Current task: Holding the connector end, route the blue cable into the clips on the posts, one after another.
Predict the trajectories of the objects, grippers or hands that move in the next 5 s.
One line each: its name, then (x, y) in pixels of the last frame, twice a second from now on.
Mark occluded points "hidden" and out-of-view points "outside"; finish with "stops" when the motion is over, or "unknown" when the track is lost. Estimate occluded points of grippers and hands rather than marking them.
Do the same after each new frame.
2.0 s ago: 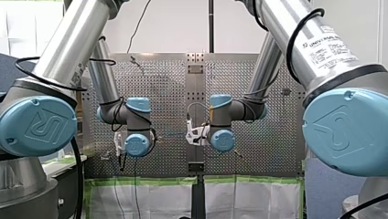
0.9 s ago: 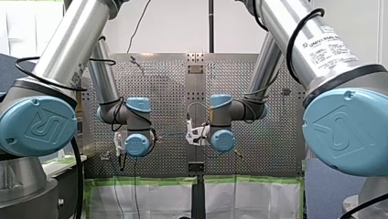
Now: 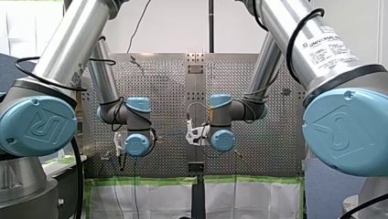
blue cable: (136, 159) (135, 159) (135, 161) (134, 163) (133, 163) (134, 162) (133, 157) (126, 146) (123, 133) (122, 125) (123, 120)
robot's left gripper: (153, 133) (153, 133) (152, 137) (152, 139) (152, 139) (152, 140) (150, 134) (142, 123) (139, 103) (136, 87) (136, 68)
robot's right gripper: (207, 130) (207, 130) (206, 134) (207, 145) (207, 145) (207, 145) (206, 124) (203, 108) (196, 87) (190, 88) (181, 79)

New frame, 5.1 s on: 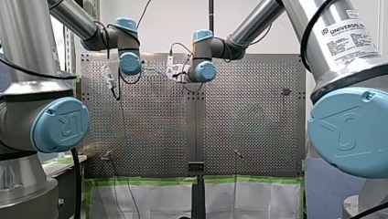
blue cable: (123, 119) (116, 117) (114, 117) (112, 117) (107, 118) (109, 119) (110, 119) (108, 119) (106, 119) (106, 119) (109, 120)
robot's left gripper: (136, 66) (132, 61) (128, 55) (124, 55) (124, 55) (123, 58) (123, 59) (124, 60) (123, 61) stops
robot's right gripper: (180, 76) (176, 59) (173, 53) (166, 57) (164, 57) (164, 58) (164, 61) (166, 59) (169, 59) (172, 63) (172, 65)

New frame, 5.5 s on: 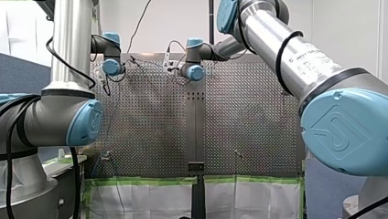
blue cable: (111, 121) (112, 121) (116, 121) (122, 121) stops
robot's left gripper: (123, 67) (122, 69) (122, 69) (125, 71) (125, 61) (129, 54) (132, 56) (132, 60) (130, 57) stops

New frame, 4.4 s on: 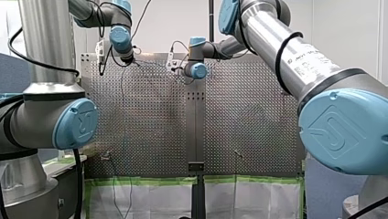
robot's left gripper: (130, 57) (129, 57) (129, 55) (139, 57) (147, 55) (148, 61) (149, 62) (146, 62) stops

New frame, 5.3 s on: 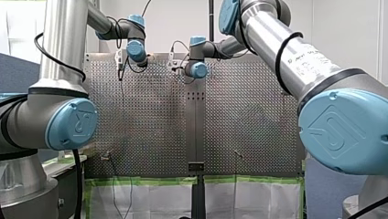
blue cable: (125, 121) (125, 121) (124, 122) (122, 124) (117, 126) (116, 128) (115, 128) (115, 127) (115, 125) (110, 119) (107, 112)
robot's left gripper: (145, 62) (145, 61) (145, 62) (148, 68) (153, 74) (157, 83) (159, 89) (164, 104) (165, 113) (174, 126) (178, 138)
robot's right gripper: (177, 68) (177, 68) (177, 68) (178, 71) (181, 82) (184, 94) (189, 104) (191, 114) (196, 124) (204, 133) (211, 141)

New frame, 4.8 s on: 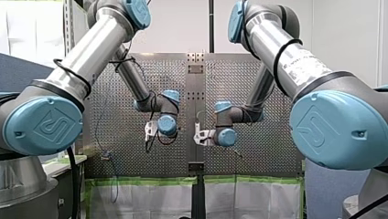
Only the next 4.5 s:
blue cable: (106, 114) (107, 109) (108, 109) (109, 109) (111, 109) (115, 109) (119, 109) (121, 109) (123, 109) (125, 109)
robot's left gripper: (175, 132) (183, 141) (188, 153) (195, 156) (202, 156) (210, 163) (219, 157) (220, 158) (221, 169) (225, 170)
robot's right gripper: (208, 138) (215, 150) (221, 161) (228, 164) (235, 166) (245, 157) (259, 166) (263, 166) (267, 165) (265, 160)

